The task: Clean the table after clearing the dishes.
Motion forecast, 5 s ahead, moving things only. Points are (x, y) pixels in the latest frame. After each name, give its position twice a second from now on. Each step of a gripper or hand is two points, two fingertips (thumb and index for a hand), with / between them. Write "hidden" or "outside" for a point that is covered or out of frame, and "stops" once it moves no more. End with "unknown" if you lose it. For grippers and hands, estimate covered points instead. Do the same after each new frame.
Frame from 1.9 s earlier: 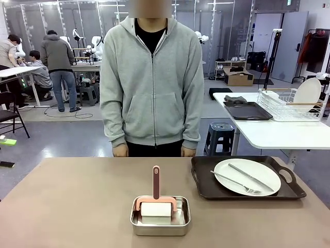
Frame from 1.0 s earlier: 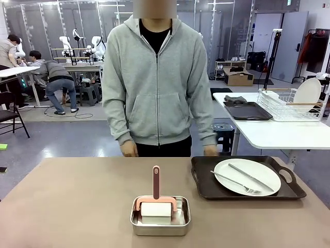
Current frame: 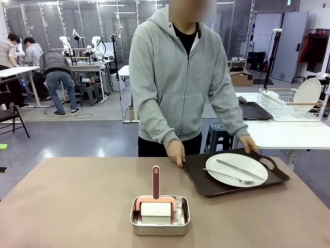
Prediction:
dark serving tray: (235, 172) (214, 155) (219, 134) (240, 111) (246, 109) stops
white plate: (237, 170) (217, 151) (219, 130) (237, 107) (244, 106) stops
silver fork: (230, 176) (215, 157) (221, 135) (240, 110) (250, 109) hidden hidden (253, 110) stops
silver table knife: (240, 169) (219, 150) (221, 129) (237, 106) (245, 105) hidden hidden hidden hidden hidden hidden
gray dishcloth: (235, 100) (235, 100) hidden hidden (235, 100) hidden hidden hidden hidden (237, 86) hidden
hand on the left: (184, 160)/(181, 167) (174, 154)/(170, 157) (192, 138)/(188, 141) (230, 116)/(226, 119) (244, 112)/(241, 117) outside outside outside outside outside outside
hand on the right: (248, 152)/(256, 151) (216, 136)/(223, 136) (209, 118)/(214, 119) (218, 99)/(222, 101) outside outside outside outside outside outside outside
robot's right gripper: outside outside outside outside (256, 144)/(249, 134) (218, 163)/(210, 162) (216, 164)/(208, 165) (214, 164)/(206, 166) (181, 167)/(176, 173) (166, 167)/(164, 176) (159, 171)/(157, 182)

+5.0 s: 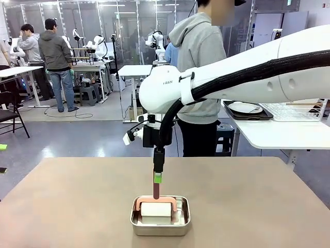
pink lint roller: (156, 198) (156, 198) (156, 198) (156, 199) (156, 195) (168, 178) (197, 161) (217, 164) (217, 165) (216, 167) (212, 173)
silver fork: (253, 110) (253, 110) (253, 110) (253, 110) (253, 110) (249, 104) (242, 96) hidden hidden hidden hidden
gray dishcloth: hidden hidden hidden hidden hidden hidden (240, 93) (242, 90) (243, 83) hidden hidden
hand on the left: outside outside outside outside outside (253, 105)/(250, 110) outside outside (248, 77)/(250, 80) outside outside
robot's right gripper: (159, 171)/(157, 182) (158, 176)/(155, 186) (156, 180)/(155, 186) (156, 184)/(156, 185) (156, 183)/(156, 184) (166, 157)/(164, 159) (209, 144)/(205, 144) (227, 153)/(223, 151) (228, 154)/(224, 152) (231, 158)/(226, 155) (224, 164)/(221, 161)

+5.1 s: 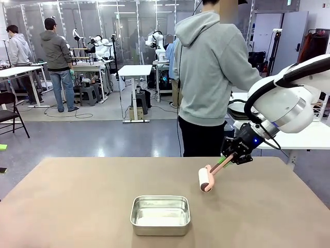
pink lint roller: (211, 175) (216, 178) (224, 181) (247, 181) (270, 179) (293, 177) (305, 170) (308, 158) stops
white plate: (245, 107) (245, 107) (245, 107) (244, 104) (242, 93) (244, 92) (244, 88) (251, 89) (252, 84) (284, 71) (298, 80)
gray dishcloth: hidden hidden hidden hidden (243, 87) (244, 88) (249, 81) (238, 81) (230, 80) (230, 90) (228, 95)
hand on the left: outside outside (249, 107)/(245, 113) (246, 103)/(243, 109) (243, 89)/(243, 94) (246, 87)/(244, 93) (245, 84)/(247, 91) (250, 84)/(250, 91) (253, 79)/(253, 86) (286, 68)/(286, 74) (304, 71)/(304, 77)
robot's right gripper: (224, 165)/(220, 162) (225, 171)/(221, 168) (237, 174)/(233, 171) (263, 175)/(260, 171) (285, 172)/(282, 169) (305, 166)/(301, 164) (317, 156)/(312, 155) (317, 145)/(312, 144) stops

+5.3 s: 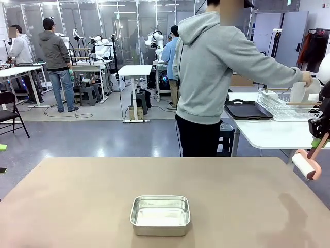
pink lint roller: (309, 159) (303, 147) (259, 136) (202, 141) (173, 164) (170, 172) (168, 174) (159, 186) (156, 191) (155, 198) (155, 201)
gray dishcloth: (226, 97) (227, 93) (229, 95) (232, 98) (234, 99) (234, 99) (234, 99) (234, 99) hidden hidden hidden
hand on the left: (309, 79)/(309, 86) (302, 89)/(301, 95) outside outside (218, 134)/(223, 135) (215, 132)/(220, 134) (202, 134)/(208, 135) outside (135, 143)/(131, 147) (131, 142)/(128, 146) (131, 142)/(127, 147)
hand on the right: outside outside outside outside outside outside (215, 124)/(217, 126) (210, 131)/(212, 133) (183, 139)/(185, 141) (181, 143)/(183, 146) (182, 147)/(184, 149)
robot's right gripper: (320, 146)/(314, 145) (317, 141)/(312, 141) (269, 116)/(265, 117) (207, 122)/(205, 125) (172, 152)/(170, 155) (172, 155)/(171, 159) (171, 157)/(170, 161) (159, 171)/(158, 175) (154, 176)/(154, 180) (153, 186)/(153, 189) (154, 186)/(154, 190)

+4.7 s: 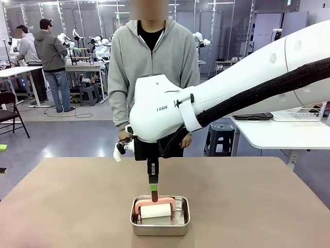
hand on the left: (130, 141)/(126, 146) (131, 143)/(127, 148) (132, 144)/(129, 149) (128, 147)/(125, 152) (128, 148)/(125, 153) stops
hand on the right: (180, 145)/(182, 148) (184, 148)/(186, 151) (187, 150)/(189, 153) (184, 152)/(186, 155) stops
robot's right gripper: (154, 185)/(153, 189) (154, 186)/(154, 190) (154, 185)/(154, 189) (155, 184)/(154, 190) (157, 174)/(156, 186) (158, 166)/(156, 183) (159, 165)/(157, 181) (159, 165)/(157, 181) (159, 165)/(157, 181) (169, 152)/(161, 153) (207, 140)/(206, 122)

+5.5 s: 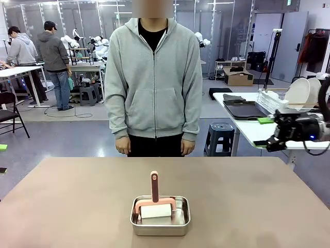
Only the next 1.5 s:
robot's right gripper: (256, 143)/(261, 122) (290, 145)/(296, 122) (296, 148)/(301, 126) (296, 148)/(302, 125)

